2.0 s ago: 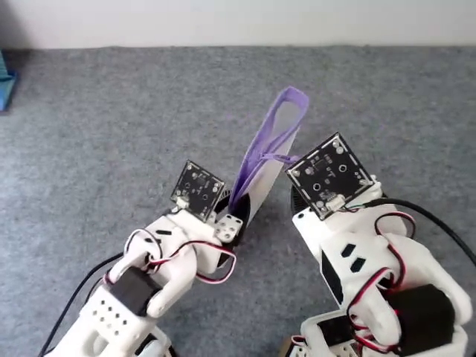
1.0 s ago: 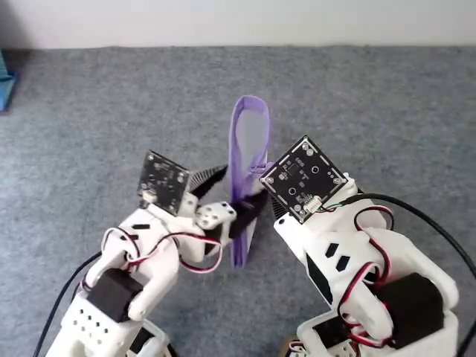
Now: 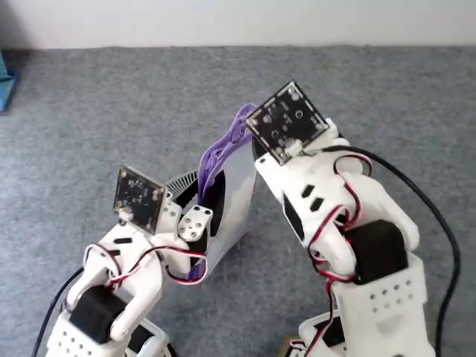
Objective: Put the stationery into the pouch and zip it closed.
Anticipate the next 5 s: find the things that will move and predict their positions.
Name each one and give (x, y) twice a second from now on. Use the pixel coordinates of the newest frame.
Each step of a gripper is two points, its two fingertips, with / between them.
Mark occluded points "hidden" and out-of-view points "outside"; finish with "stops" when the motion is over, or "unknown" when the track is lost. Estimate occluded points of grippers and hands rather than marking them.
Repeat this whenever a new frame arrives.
clear pouch with purple zipper: (225, 195) (214, 214) (205, 227) (202, 220) (197, 221) (200, 227) (204, 234) (204, 234) (206, 241) (206, 245) (205, 247)
left gripper: (214, 167)/(223, 170) (206, 172)/(215, 176) (198, 177)/(208, 182) (192, 182)/(202, 185) (184, 181)/(192, 184) (194, 187)/(203, 190) (205, 193)/(213, 197) (205, 195)/(213, 199) (201, 190)/(228, 204) (199, 187)/(210, 193) (199, 188)/(210, 194)
right gripper: (257, 121)/(263, 118) (253, 109)/(259, 106) (258, 96)/(265, 93) (302, 87)/(314, 82) (319, 107)/(342, 101) (280, 137)/(303, 128) (241, 168)/(263, 156) (236, 172)/(259, 160) (229, 182)/(251, 170) (218, 184)/(239, 171) (203, 188)/(220, 176)

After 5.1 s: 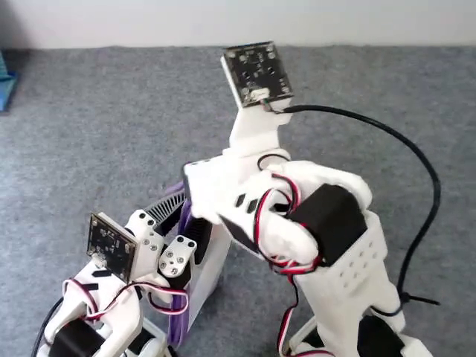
clear pouch with purple zipper: (205, 247) (206, 246) (206, 246) (207, 245) (208, 244) (209, 244) (210, 241) (212, 240) (217, 234) (241, 205) (250, 205)
left gripper: (199, 188)/(210, 194) (199, 188)/(211, 193) (199, 188)/(212, 193) (200, 188)/(212, 192) (202, 188)/(214, 193) (203, 189)/(216, 193) (204, 190)/(216, 193) (204, 190)/(216, 193) (197, 187)/(215, 192) (169, 176)/(211, 188) (144, 181)/(191, 190)
right gripper: (200, 189)/(216, 177) (209, 179)/(227, 168) (219, 169)/(238, 159) (227, 160)/(247, 151) (234, 156)/(249, 149) (241, 151)/(251, 146) (267, 135)/(274, 132) (284, 134)/(291, 131) (297, 134)/(303, 131) (334, 143)/(341, 142) (345, 166)/(361, 165)

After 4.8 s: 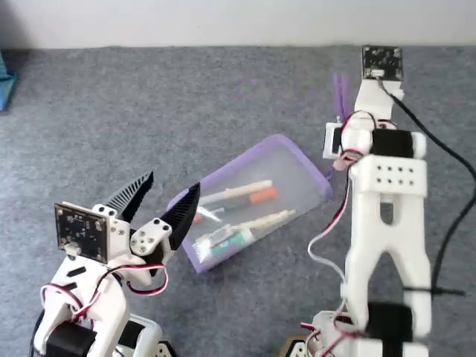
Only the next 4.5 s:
left gripper: (153, 171)/(200, 182) (129, 196)/(176, 202) (123, 203)/(127, 203) (135, 230)/(140, 231) (139, 239)/(144, 240) stops
right gripper: (344, 149)/(352, 148) (347, 192)/(376, 191) (344, 219)/(361, 219) (325, 231)/(331, 231) (321, 252)/(327, 252) (321, 258)/(326, 258) stops

